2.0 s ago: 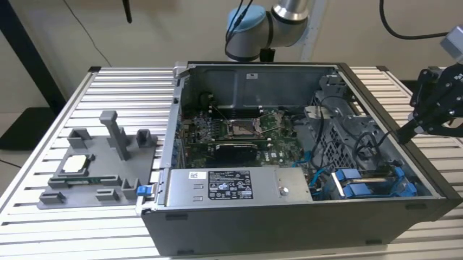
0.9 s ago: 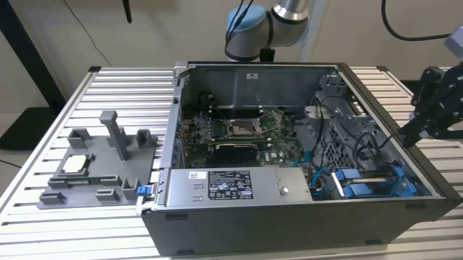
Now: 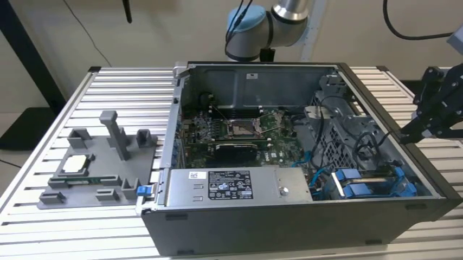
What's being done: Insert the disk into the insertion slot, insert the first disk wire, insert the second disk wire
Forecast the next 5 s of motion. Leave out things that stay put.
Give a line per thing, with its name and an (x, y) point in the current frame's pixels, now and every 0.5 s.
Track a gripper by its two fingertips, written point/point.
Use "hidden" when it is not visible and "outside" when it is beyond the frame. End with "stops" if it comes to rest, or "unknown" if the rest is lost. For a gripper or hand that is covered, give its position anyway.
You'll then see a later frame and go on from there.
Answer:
gripper: (402, 112)/(429, 154) (401, 115)/(428, 156) (403, 125)/(419, 150) (406, 139)/(406, 139) (407, 140)/(407, 140) (403, 115)/(430, 157) stops

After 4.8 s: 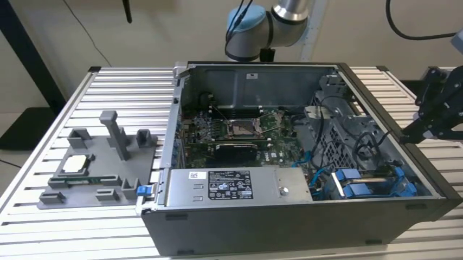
black disk cable: (383, 139) (383, 139) (382, 139) (381, 138) (380, 138) (378, 137) (372, 135) (366, 136) (361, 138) (359, 140) (357, 143)
gripper: (404, 113)/(430, 155) (403, 114)/(429, 156) (403, 114)/(428, 157) (408, 139)/(408, 139) (406, 139)/(406, 139) (400, 136)/(400, 136) (391, 134)/(391, 134) (379, 134)/(379, 134) (377, 138)/(377, 138) (376, 140)/(376, 140) (373, 143)/(373, 143)

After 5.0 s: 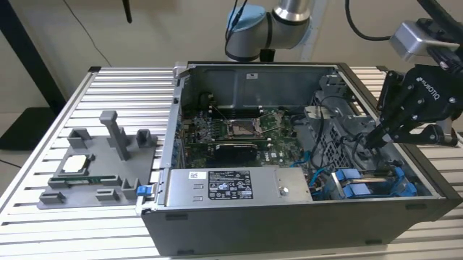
gripper: (373, 143)/(373, 143) (369, 145)/(369, 145) (367, 146)/(367, 146) (368, 147)/(368, 147) (371, 148)/(371, 148) (371, 149)/(371, 149) (371, 149)/(371, 149) (371, 151)/(371, 151) (370, 154)/(370, 154) (370, 157)/(370, 157) (371, 160)/(371, 160)

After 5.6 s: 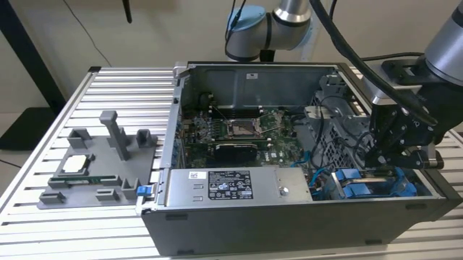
gripper: (372, 162)/(372, 162) (372, 163)/(372, 163) (375, 163)/(375, 163) (375, 164)/(375, 164) (375, 166)/(375, 166) (376, 166)/(376, 166) (376, 167)/(376, 167) (374, 169)/(374, 169) (367, 142)/(391, 187) (371, 136)/(397, 182) (374, 130)/(402, 176)

